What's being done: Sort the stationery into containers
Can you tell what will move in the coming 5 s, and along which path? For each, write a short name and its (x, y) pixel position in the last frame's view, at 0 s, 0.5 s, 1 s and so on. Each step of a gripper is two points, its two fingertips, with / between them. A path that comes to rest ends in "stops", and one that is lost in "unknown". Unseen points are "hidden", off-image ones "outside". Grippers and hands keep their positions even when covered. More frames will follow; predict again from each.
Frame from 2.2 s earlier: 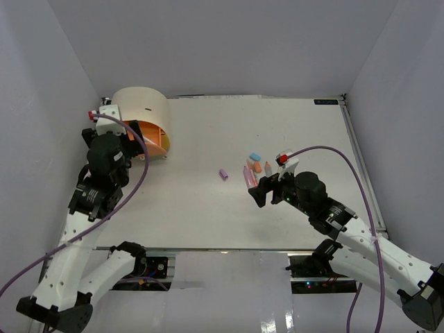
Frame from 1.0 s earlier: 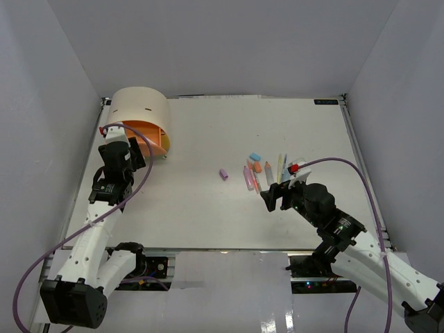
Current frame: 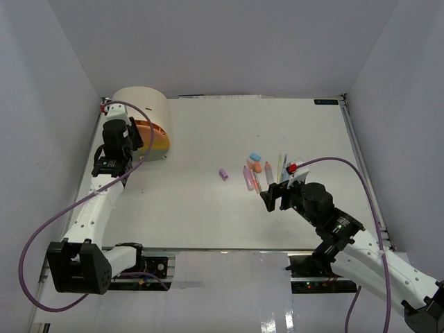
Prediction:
robot's left gripper: (124, 136)/(136, 133) (126, 131)/(139, 128) (124, 130)/(142, 125) (121, 159)/(137, 149) (130, 164)/(138, 154) (132, 157)/(138, 149) (134, 156)/(139, 149) (133, 151)/(139, 144) (134, 148)/(138, 141) (135, 146)/(138, 143) (135, 153)/(137, 150)

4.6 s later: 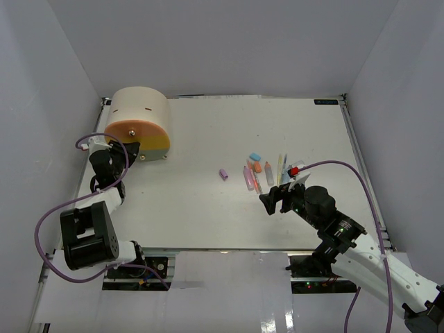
yellow drawer: (138, 143) (137, 148) (138, 151) stops
thin yellow pen: (279, 171) (279, 171) (279, 171) (279, 171) (279, 171) (279, 171) (279, 171) (279, 171) (276, 165) (258, 151) (228, 163)
robot's left gripper: (135, 146)/(138, 143) (135, 155)/(138, 152) (136, 163)/(139, 159) (134, 171)/(142, 161) (126, 166)/(142, 153) (134, 166)/(157, 163) (139, 177)/(160, 174) (138, 175)/(160, 171) (142, 175)/(163, 173) (163, 151)/(180, 149) (212, 151)/(228, 150)
robot's right gripper: (260, 196)/(278, 186) (260, 195)/(279, 186) (260, 197)/(279, 187) (260, 197)/(278, 188) (265, 189)/(286, 184) (275, 172)/(294, 173) (276, 163)/(285, 164) (275, 168)/(281, 168) (278, 169)/(279, 169) (256, 145)/(257, 144) (226, 162)/(227, 161)

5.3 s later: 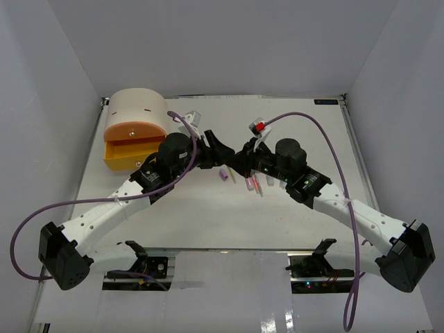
thin yellow pen: (225, 162) (225, 162) (166, 142) (134, 142) (135, 141) (134, 148) (138, 153) hidden (124, 148) stops
thin blue pen: (283, 170) (283, 170) hidden (283, 170) (283, 170) (283, 170) (283, 170) (283, 170) (283, 170) (282, 168) (269, 165)
robot's left gripper: (222, 153)/(234, 151) (227, 150)/(230, 149) (164, 132)/(166, 131) (123, 136)/(124, 134) (126, 135)/(128, 132) (124, 148)/(132, 133) (108, 147)/(120, 128) (113, 146)/(133, 134) (134, 165)/(154, 157) (137, 167)/(156, 159) (147, 166)/(165, 159)
robot's right gripper: (225, 160)/(226, 159) (224, 164)/(230, 159) (236, 173)/(254, 162) (250, 177)/(269, 168) (255, 180)/(275, 171) (262, 180)/(284, 174) (270, 172)/(293, 169) (280, 165)/(302, 166) (278, 162)/(289, 162) (278, 168)/(285, 169) (278, 166)/(279, 166)

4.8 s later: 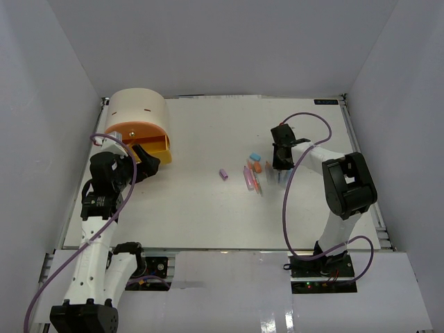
thin blue pen: (281, 167) (256, 162) (237, 161) (232, 168) (228, 167) (156, 144) (138, 143) (137, 151) (142, 149) stops
robot's left gripper: (139, 167)/(158, 160) (157, 159)/(172, 153) (203, 157)/(219, 152) (229, 157)/(237, 156) (226, 153)/(227, 153) (149, 133)/(150, 132) (125, 136)/(126, 135) (124, 147)/(132, 135) (111, 148)/(128, 132) (130, 167)/(150, 158) (135, 170)/(156, 163)
robot's right gripper: (279, 168)/(281, 168) (269, 156)/(270, 156) (233, 162)/(234, 162) (230, 169)/(230, 168) (226, 172)/(236, 162) (234, 178)/(252, 165) (240, 183)/(259, 171) (244, 182)/(265, 171) (252, 180)/(271, 173) (256, 182)/(263, 180) (258, 178)/(261, 177)

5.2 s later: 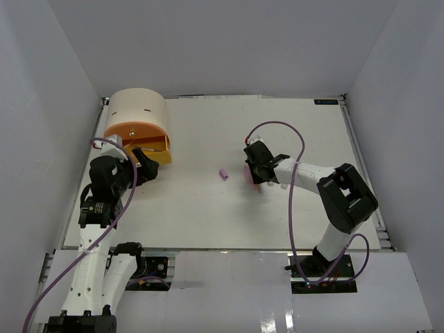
thin green pen: (255, 178) (255, 178) (256, 173) (253, 167) (237, 166) (237, 168) (202, 154) (150, 143) (130, 143) hidden hidden
robot's left gripper: (137, 170)/(157, 163) (139, 170)/(159, 164) (144, 172)/(164, 165) (162, 163)/(178, 155) (213, 158)/(230, 152) (234, 154)/(236, 154) (210, 144)/(212, 143) (129, 132)/(130, 131) (120, 139)/(123, 133) (112, 150)/(124, 131) (114, 148)/(133, 135)
robot's right gripper: (257, 178)/(260, 177) (255, 178)/(259, 177) (256, 179)/(258, 178) (252, 164)/(254, 163) (236, 168)/(237, 167) (236, 170)/(237, 169) (233, 176)/(248, 162) (243, 179)/(261, 167) (247, 179)/(266, 168) (253, 183)/(274, 175) (254, 184)/(269, 179)

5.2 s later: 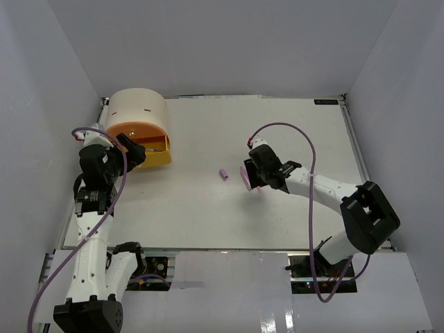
thin orange pen: (255, 176) (255, 175) (255, 173) (246, 169) (239, 173) (232, 169) (200, 157) (145, 142) (135, 144) hidden hidden
robot's left gripper: (123, 158)/(143, 147) (135, 171)/(155, 163) (150, 172)/(167, 164) (197, 166)/(213, 161) (227, 160)/(239, 156) (235, 157)/(237, 156) (188, 142)/(189, 141) (127, 134)/(128, 133) (121, 141)/(126, 132) (108, 145)/(122, 128) (114, 167)/(133, 156)
robot's right gripper: (252, 180)/(264, 176) (253, 179)/(260, 177) (256, 177)/(257, 177) (242, 168)/(243, 167) (239, 175)/(240, 174) (236, 178)/(243, 172) (242, 181)/(259, 168) (248, 186)/(266, 174) (250, 191)/(268, 179) (252, 191)/(270, 179) (253, 193)/(271, 181)

